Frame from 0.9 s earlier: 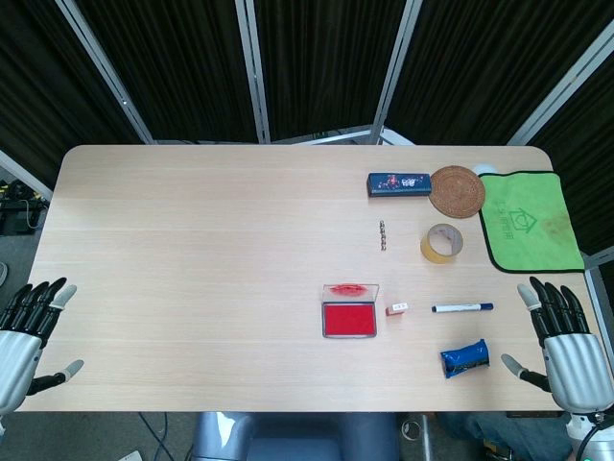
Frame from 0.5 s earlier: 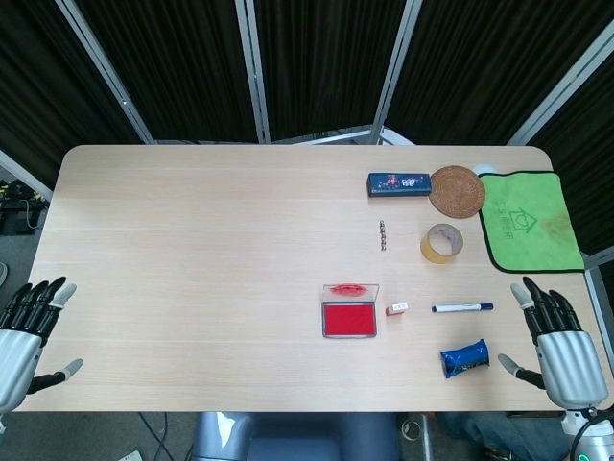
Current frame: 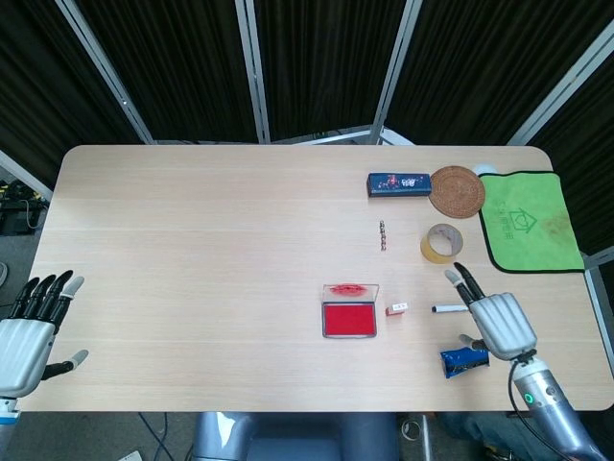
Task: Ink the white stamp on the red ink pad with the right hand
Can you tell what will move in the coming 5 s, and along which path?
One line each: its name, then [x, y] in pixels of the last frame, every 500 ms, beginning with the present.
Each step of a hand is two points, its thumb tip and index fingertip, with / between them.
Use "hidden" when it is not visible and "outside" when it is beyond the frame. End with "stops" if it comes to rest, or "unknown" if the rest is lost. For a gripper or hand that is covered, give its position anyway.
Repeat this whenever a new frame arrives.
white stamp with red base: [396, 309] [396, 309] [396, 309] [396, 309] [397, 309] [386, 310] [361, 315] [345, 320] [349, 319] stops
right robot hand: [460, 336]/[446, 272] [424, 327]/[409, 285] [405, 322]/[392, 294] [400, 318]/[389, 296] [398, 314]/[392, 298] [387, 314]/[381, 301] [363, 320]/[353, 305] [347, 323]/[335, 308] [351, 322]/[343, 309] stops

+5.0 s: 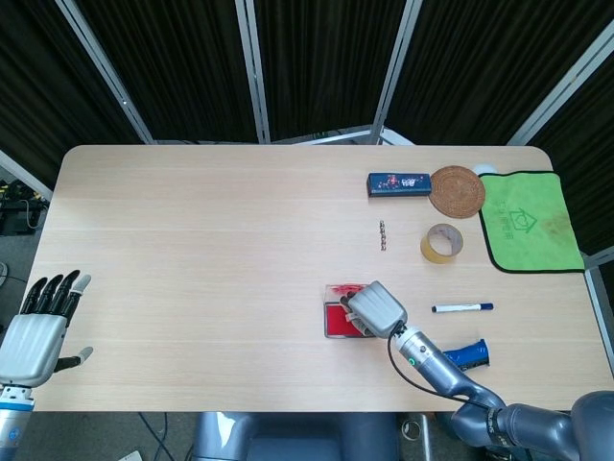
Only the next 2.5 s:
white stamp with red base: [352, 318] [387, 307] [397, 313] [404, 316] stops
right robot hand: [354, 321]/[345, 308] [387, 312]/[381, 299] [400, 317]/[393, 303] [409, 322]/[400, 306] [413, 329]/[399, 303] [416, 325]/[406, 292]

